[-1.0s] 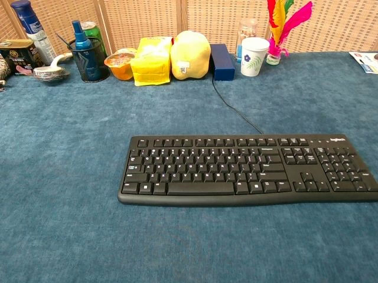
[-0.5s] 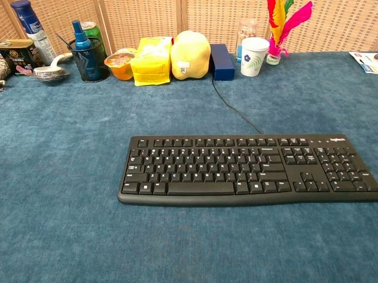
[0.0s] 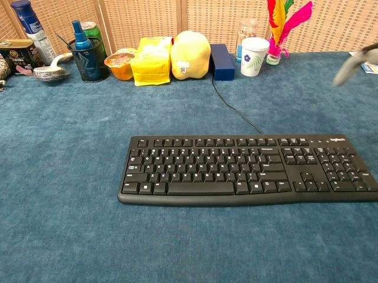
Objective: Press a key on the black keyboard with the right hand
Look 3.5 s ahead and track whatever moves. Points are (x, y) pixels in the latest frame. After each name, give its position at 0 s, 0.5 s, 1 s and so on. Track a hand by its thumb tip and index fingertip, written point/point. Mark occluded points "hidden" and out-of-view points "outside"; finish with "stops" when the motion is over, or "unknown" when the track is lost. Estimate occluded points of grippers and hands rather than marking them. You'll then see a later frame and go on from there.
white five-fingered robot hand: (377, 83)/(337, 83) (322, 119)/(288, 123) (326, 143)/(294, 148) (324, 145)/(295, 150) (324, 145)/(296, 150) (330, 129)/(305, 134) (370, 83)/(353, 87) outside

